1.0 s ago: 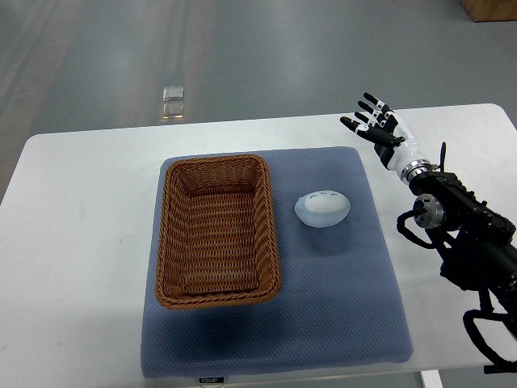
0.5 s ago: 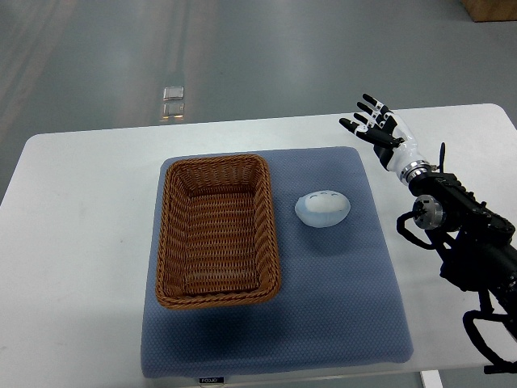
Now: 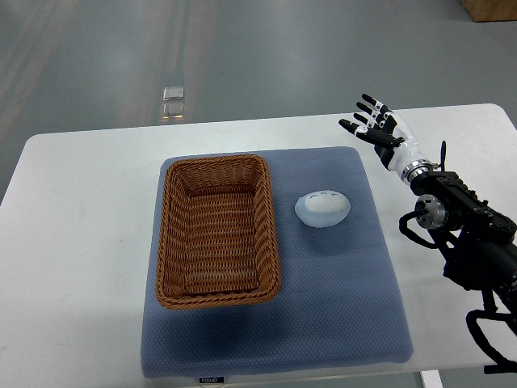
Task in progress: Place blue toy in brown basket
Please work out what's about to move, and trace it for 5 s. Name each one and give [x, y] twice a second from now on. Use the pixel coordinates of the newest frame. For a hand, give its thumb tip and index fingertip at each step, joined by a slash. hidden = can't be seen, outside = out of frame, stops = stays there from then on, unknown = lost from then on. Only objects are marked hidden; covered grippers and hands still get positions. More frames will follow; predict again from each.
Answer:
light blue plush toy: [322, 209] [322, 209] [322, 209] [322, 209] [322, 209] [310, 193] [294, 173] [278, 154] [236, 181] [204, 207] [205, 209]
black and white robot hand: [340, 122]/[363, 95] [340, 123]/[362, 94] [326, 131]/[338, 90] [306, 160]/[290, 109] [314, 209]/[279, 164] [305, 201]/[274, 164] [290, 178]/[266, 150] [275, 155]/[259, 135] [245, 180]/[212, 147] [242, 181]/[209, 139] [303, 107]/[318, 74]

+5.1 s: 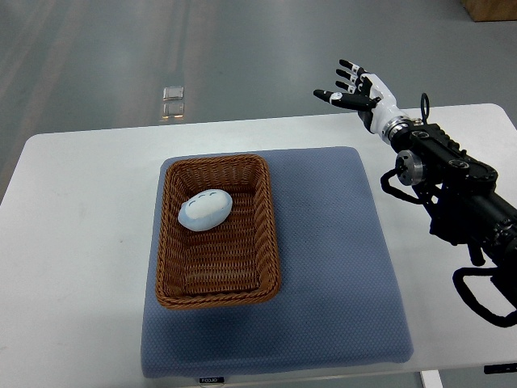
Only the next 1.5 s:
black and white robot hand: [315, 92]/[340, 61] [341, 110]/[364, 92] [358, 113]/[381, 92] [343, 132]/[361, 107]

